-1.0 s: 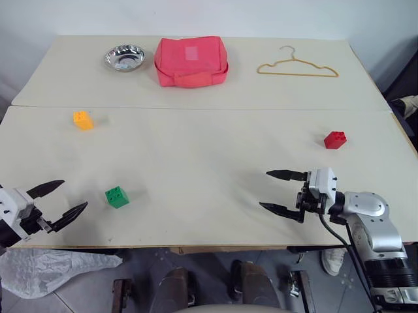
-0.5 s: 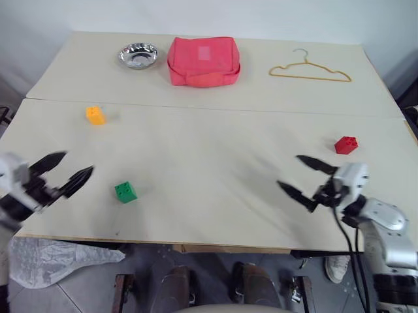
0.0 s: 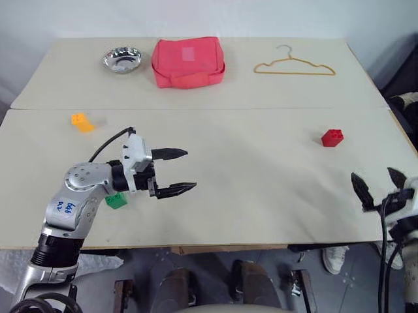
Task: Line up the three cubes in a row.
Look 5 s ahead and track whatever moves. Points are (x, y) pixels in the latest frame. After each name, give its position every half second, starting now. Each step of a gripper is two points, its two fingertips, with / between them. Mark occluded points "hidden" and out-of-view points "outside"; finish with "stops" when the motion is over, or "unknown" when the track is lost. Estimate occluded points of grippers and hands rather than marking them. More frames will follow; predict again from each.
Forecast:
red cube: (332, 138) (339, 141) (307, 144) (275, 148) (253, 158) (243, 163) (238, 165) (242, 165) (242, 165) (247, 165) (247, 165)
green cube: (116, 198) (121, 196) (121, 196) (120, 196) (119, 197) (116, 198) (117, 197) (121, 194) (133, 187) (185, 158) (208, 162)
yellow cube: (82, 122) (88, 120) (88, 119) (87, 119) (85, 120) (83, 121) (83, 120) (89, 118) (88, 118) (97, 115) (97, 114)
left gripper: (188, 153)/(197, 184) (189, 157)/(198, 188) (185, 155)/(195, 185) (181, 152)/(193, 181) (146, 155)/(162, 182) (103, 157)/(124, 181) (59, 178)/(83, 198) (86, 191)/(103, 212) (126, 183)/(135, 194) (180, 152)/(185, 167) (204, 155)/(206, 168)
right gripper: (388, 168)/(353, 173) (366, 119)/(333, 127) (319, 128)/(300, 140) (273, 137)/(267, 153) (256, 148)/(254, 171) (254, 151)/(255, 182) (252, 169)/(255, 204) (248, 174)/(252, 210) (247, 176)/(251, 212) (265, 172)/(260, 206) (276, 173)/(265, 206)

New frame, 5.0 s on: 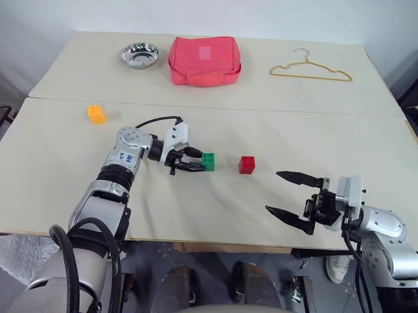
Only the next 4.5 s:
yellow cube: (97, 114) (86, 118) (98, 114) (95, 115) (91, 116) (91, 115) (133, 142) (163, 160) (159, 162) (155, 164)
left gripper: (204, 155)/(206, 168) (147, 150)/(160, 171) (32, 180)/(67, 175) (50, 135)/(83, 128) (77, 113)/(105, 112) (82, 115)/(96, 113) (124, 136)/(133, 148) (159, 151)/(163, 165) (151, 146)/(156, 169) (135, 149)/(140, 177)
right gripper: (276, 173)/(265, 206) (259, 158)/(250, 192) (239, 144)/(232, 178) (238, 149)/(231, 183) (237, 156)/(229, 190) (238, 157)/(229, 189) (251, 156)/(241, 188) (256, 160)/(247, 192) (263, 166)/(258, 198) (272, 171)/(272, 204)

